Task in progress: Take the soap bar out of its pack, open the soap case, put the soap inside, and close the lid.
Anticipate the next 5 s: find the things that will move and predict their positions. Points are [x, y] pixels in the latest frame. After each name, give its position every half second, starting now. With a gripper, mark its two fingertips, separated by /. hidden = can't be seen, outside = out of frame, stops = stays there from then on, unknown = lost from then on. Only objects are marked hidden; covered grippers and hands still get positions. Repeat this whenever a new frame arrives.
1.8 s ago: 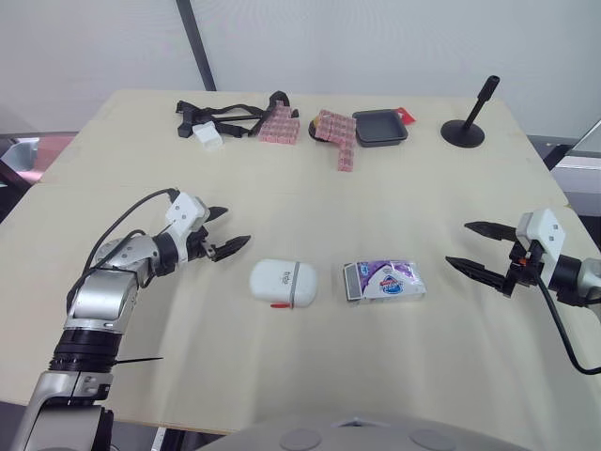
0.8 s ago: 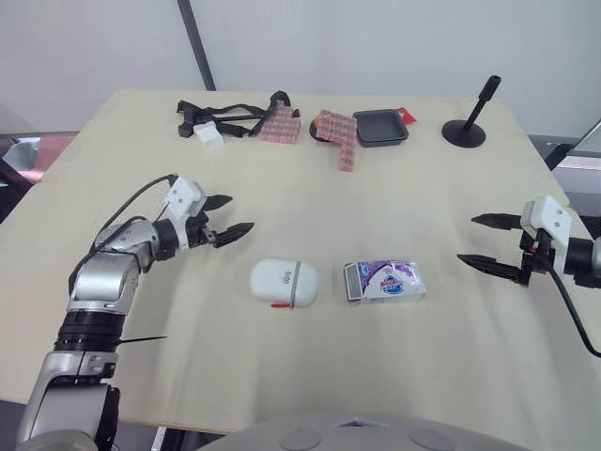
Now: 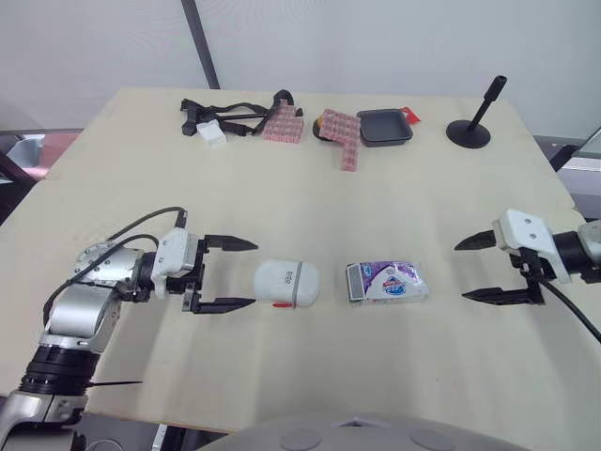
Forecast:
purple and white soap pack: [386, 281] [386, 281] [386, 281] [386, 281] [386, 281] [385, 281] [384, 280] [392, 279] [403, 279] [406, 275] [414, 271]
left gripper: [258, 247]/[256, 301] [264, 257]/[260, 312] [268, 260]/[264, 315] [271, 261]/[267, 316] [272, 259]/[270, 313] [273, 256]/[271, 310] [274, 256]/[273, 309] [274, 255]/[273, 308] stops
right gripper: [454, 249]/[462, 295] [425, 252]/[435, 299] [406, 254]/[417, 301] [402, 256]/[412, 302] [403, 257]/[413, 303] [406, 259]/[414, 300] [410, 262]/[412, 293] [419, 259]/[421, 290] [430, 256]/[434, 287] [433, 250]/[439, 282] [442, 244]/[449, 276]

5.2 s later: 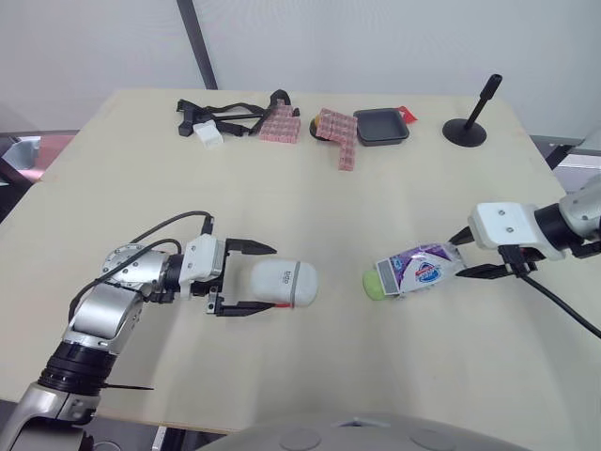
purple and white soap pack: [420, 269] [441, 268] [466, 242] [482, 233] [496, 229] [507, 225] [505, 225] [510, 228] stops
left gripper: [277, 252]/[276, 304] [279, 251]/[276, 304] [277, 250]/[274, 303] [274, 244]/[273, 294] [272, 236]/[273, 284] [269, 228]/[273, 275] [271, 232]/[273, 282] [271, 233]/[273, 283] [270, 238]/[269, 289] [271, 242]/[269, 293] [272, 252]/[266, 303]
right gripper: [448, 242]/[455, 274] [472, 243]/[474, 274] [507, 225]/[497, 253] [518, 226]/[504, 248] [522, 233]/[505, 249] [524, 238]/[505, 250] [523, 242]/[499, 252] [513, 244]/[484, 254] [459, 237]/[443, 278] [424, 277]/[430, 336] [427, 278]/[431, 333]

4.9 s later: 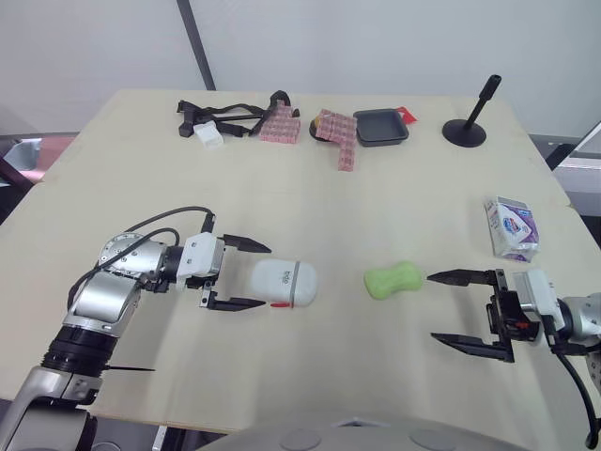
white soap case body: [275, 282] [275, 282] [275, 282] [275, 282] [279, 277] [299, 251] [319, 236] [329, 236] stops
white soap case lid: [306, 285] [306, 285] [306, 285] [306, 285] [311, 279] [333, 252] [354, 234] [366, 234] stops
left gripper: [271, 251]/[266, 303] [276, 256]/[268, 304] [281, 259]/[271, 304] [284, 259]/[272, 304] [287, 255]/[280, 297] [307, 227]/[303, 273] [324, 211]/[326, 259] [333, 211]/[336, 259] stops
right gripper: [426, 278]/[431, 334] [430, 275]/[431, 329] [431, 272]/[430, 325] [432, 274]/[430, 326] [427, 270]/[426, 320] [409, 246]/[403, 279] [386, 231]/[374, 248] [376, 226]/[360, 240] [376, 228]/[357, 242] stops

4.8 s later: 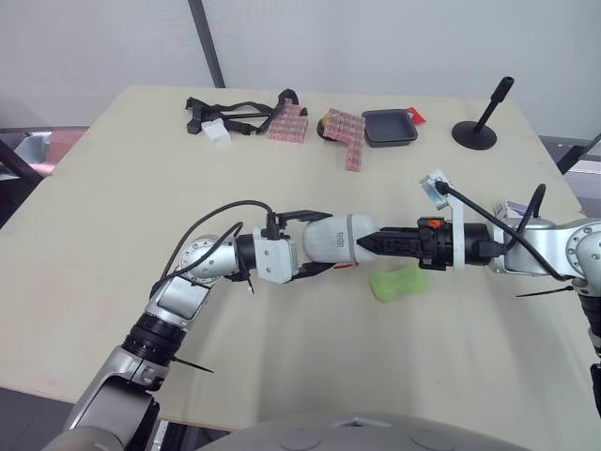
white soap case lid: [365, 239] [366, 239] [368, 239] [372, 242] [402, 242] [456, 239] [464, 246] [460, 256] stops
grey ribbed soap tray: hidden hidden hidden hidden [339, 239] [337, 239] [337, 240] [336, 241] [337, 245] [337, 249] [337, 252]
left gripper: [333, 215]/[336, 263] [333, 215]/[336, 263] [333, 215]/[337, 263] [334, 215]/[337, 262] [331, 215]/[334, 261] [329, 215]/[332, 262] [328, 216]/[332, 263] [328, 218]/[332, 265] [328, 221]/[332, 268] [328, 226]/[332, 273] [328, 228]/[332, 275]
right gripper: [374, 232]/[356, 241] [374, 233]/[357, 241] [375, 233]/[360, 241] [379, 237]/[364, 244] [409, 238]/[395, 245] [467, 232]/[451, 250] [474, 236]/[461, 260] [470, 243]/[459, 270] stops

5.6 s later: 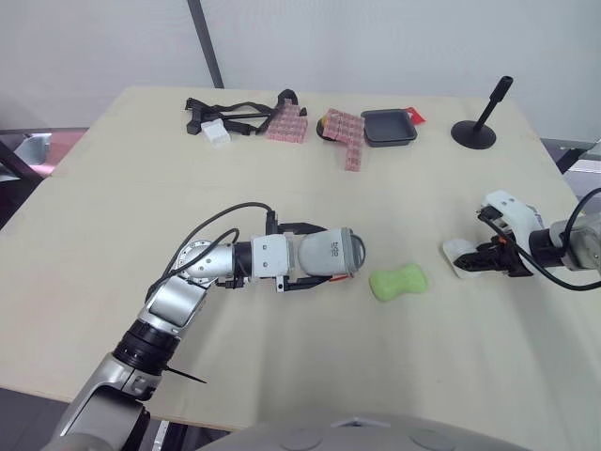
white soap case body: [328, 253] [327, 254] [326, 255] [320, 258] [312, 261] [310, 261] [311, 260] [311, 260] [310, 263] [302, 263] [284, 263]
grey ribbed soap tray: [337, 253] [336, 254] [334, 255] [329, 258] [320, 261] [319, 261] [319, 261] [320, 262] [326, 267] [332, 272] [334, 273]
left gripper: [328, 230]/[332, 276] [326, 232]/[332, 278] [325, 233]/[330, 279] [322, 235]/[324, 281] [314, 238]/[313, 283] [313, 238]/[310, 283] [314, 238]/[310, 281] [315, 238]/[308, 280] [315, 241]/[305, 281] [307, 242]/[296, 281] [289, 242]/[278, 283]
right gripper: [470, 250]/[453, 263] [469, 250]/[449, 262] [452, 237]/[435, 260] [427, 233]/[420, 274] [423, 267]/[418, 316] [424, 275]/[420, 327] [426, 278]/[423, 331] [428, 280]/[425, 334] [425, 278]/[421, 330] stops

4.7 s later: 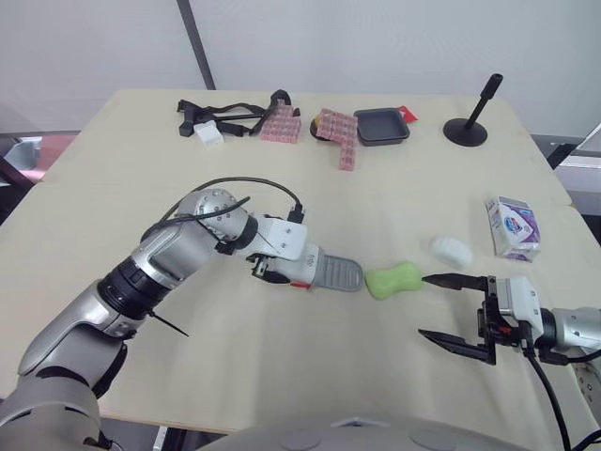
white soap case body: [297, 263] [275, 263] [274, 260] [273, 262] [269, 269] stops
left gripper: [302, 242]/[291, 281] [281, 241]/[269, 284] [281, 240]/[271, 280] [281, 241]/[270, 282] [280, 247]/[267, 290] [272, 231]/[267, 279] [246, 261]/[248, 313] [242, 278]/[251, 331] [251, 288]/[259, 346] [255, 288]/[263, 346] [258, 285]/[266, 342]
right gripper: [422, 279]/[418, 330] [424, 280]/[421, 331] [426, 277]/[423, 326] [429, 283]/[427, 333] [430, 282]/[427, 332] [433, 269]/[432, 320] [416, 243]/[421, 292] [390, 247]/[404, 294] [382, 260]/[399, 306] [382, 264]/[396, 304] [382, 266]/[393, 298]

